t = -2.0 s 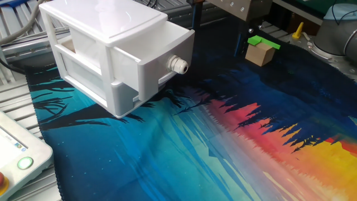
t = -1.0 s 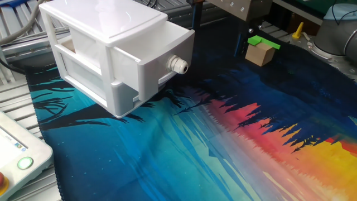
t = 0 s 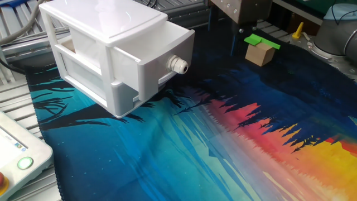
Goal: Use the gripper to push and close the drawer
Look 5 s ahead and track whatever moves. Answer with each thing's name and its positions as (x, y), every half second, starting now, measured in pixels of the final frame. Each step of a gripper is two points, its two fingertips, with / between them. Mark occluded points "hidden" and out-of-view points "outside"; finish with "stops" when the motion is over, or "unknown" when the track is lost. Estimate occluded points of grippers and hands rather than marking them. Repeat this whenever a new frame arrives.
black two-finger gripper: (211, 39)/(234, 55) (215, 42)/(228, 51) (218, 43)/(222, 47) (219, 43)/(222, 45) (219, 44)/(221, 45) (219, 42)/(221, 44) (218, 41)/(221, 43) (218, 40)/(221, 42) (217, 37)/(220, 39) (218, 35)/(220, 36) (218, 34)/(221, 36)

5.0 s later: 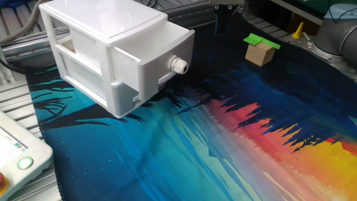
white plastic drawer with white knob: (131, 50) (131, 50) (131, 50) (131, 50) (131, 50) (131, 50) (131, 50) (131, 50) (130, 50) (127, 49) (123, 46)
black two-finger gripper: (218, 34)/(221, 36) (216, 32)/(219, 34) (214, 29)/(217, 31) (213, 29)/(216, 30) (209, 33)/(212, 34) (202, 42)/(205, 44) (197, 52)/(200, 54) (191, 60)/(194, 62) (186, 65)/(189, 66) (183, 65)/(185, 66) (178, 64)/(181, 66)

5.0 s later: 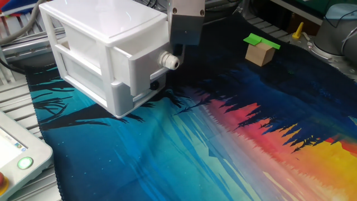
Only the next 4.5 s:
white plastic drawer with white knob: (123, 46) (117, 44) (111, 41) (108, 39) (106, 37) stops
black two-finger gripper: (178, 64)/(181, 66) (173, 62)/(176, 64) (167, 59)/(170, 61) (166, 58)/(168, 59) (165, 56)/(168, 58) (165, 55)/(167, 57) (181, 47)/(184, 49) (190, 40)/(193, 42) (199, 33)/(202, 34) (206, 27)/(210, 28)

